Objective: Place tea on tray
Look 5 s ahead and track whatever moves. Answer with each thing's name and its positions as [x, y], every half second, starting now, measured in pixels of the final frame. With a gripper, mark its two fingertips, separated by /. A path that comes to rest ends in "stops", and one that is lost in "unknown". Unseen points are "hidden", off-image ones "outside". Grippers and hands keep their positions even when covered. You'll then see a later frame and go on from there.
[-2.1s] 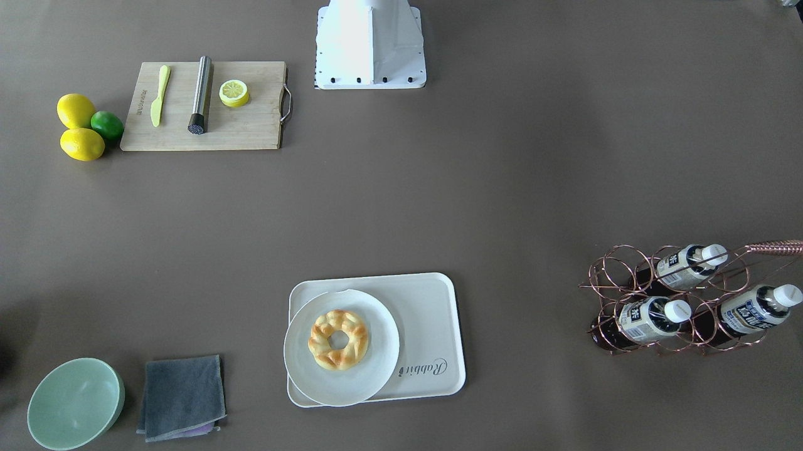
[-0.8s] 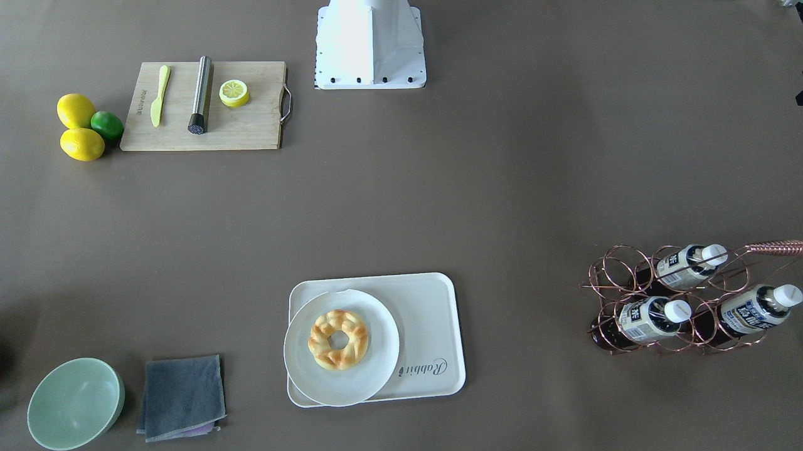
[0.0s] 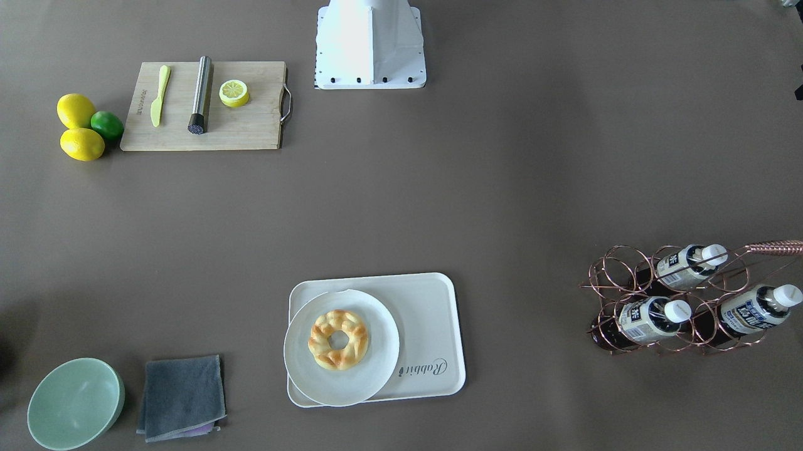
robot's left gripper: outside/[802, 95] outside outside outside outside outside/[785, 147] [789, 217]/[729, 204] [745, 241]/[687, 232] [741, 248]/[685, 240] [735, 256]/[683, 249] [730, 259]/[685, 253]

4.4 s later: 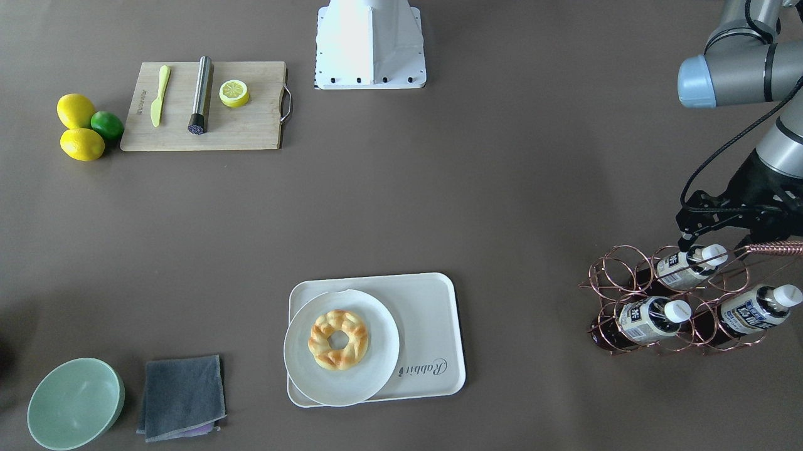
tea bottle with white cap: [679, 268] [679, 268] [680, 268] [689, 255] [706, 221] [677, 194] [588, 177] [482, 165] [397, 154] [386, 149] [376, 144]
tea bottle with white cap: [745, 313] [745, 313] [745, 313] [743, 311] [737, 300] [734, 293] stops
robot's left gripper: [735, 255]/[683, 248] [731, 259]/[685, 252] [721, 259]/[693, 255] [735, 251]/[714, 248] [761, 204]/[739, 201] [747, 161]/[724, 159] [635, 151]/[613, 149] [485, 138]/[465, 136] [406, 130]/[388, 129] [390, 122]/[373, 120] [389, 122]/[371, 120]

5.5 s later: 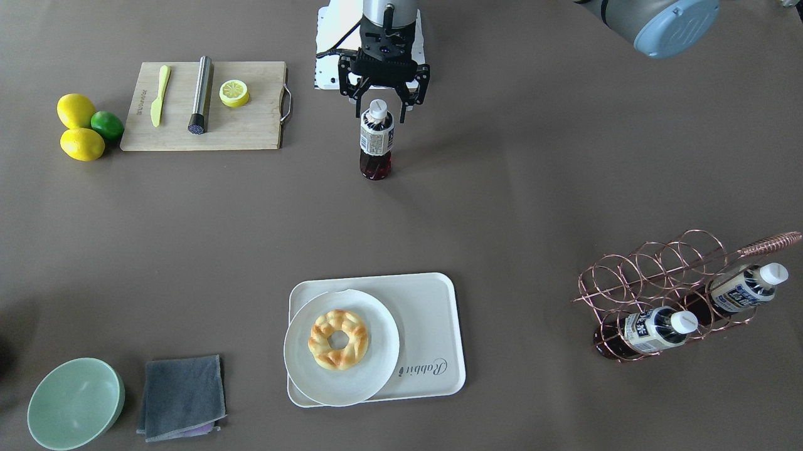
robot's left gripper: [400, 120]/[362, 115] [434, 126]/[387, 120] [552, 154]/[496, 144] [696, 171]/[635, 158] [744, 170]/[681, 158] [748, 166]/[686, 154] stops
robot's right gripper: outside outside [94, 117]/[41, 132] [292, 103]/[239, 110] [375, 102]/[324, 106] [398, 110]/[349, 113] [396, 114]/[357, 116] [388, 118]/[366, 119] [390, 117]/[364, 119] [387, 117]/[369, 118] [387, 126]/[368, 128]

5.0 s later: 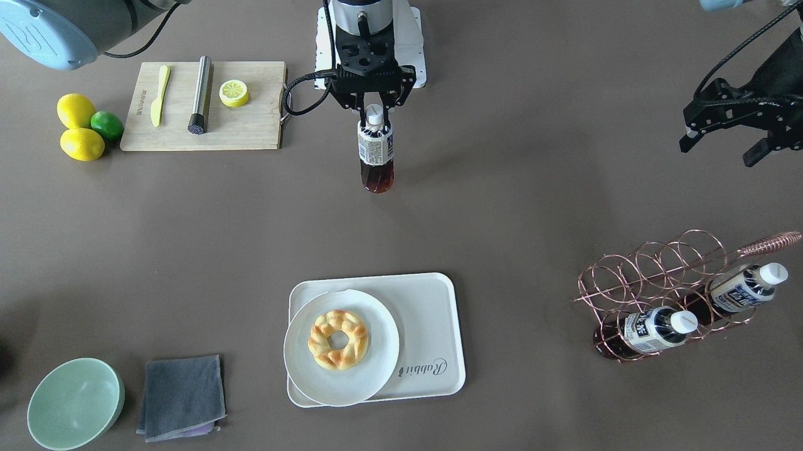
tea bottle with white cap: [375, 152] [406, 221] [426, 272] [426, 296] [427, 314] stops
robot's left gripper: [744, 161]/[684, 148] [797, 137]/[734, 127] outside outside outside outside outside outside outside outside outside
robot's right gripper: [387, 124]/[369, 126] [413, 179]/[392, 179] [446, 268]/[423, 268] [450, 307]/[427, 308] [449, 303]/[427, 304] [464, 299]/[419, 301] [453, 283]/[388, 291] [260, 301]/[188, 320] outside outside outside

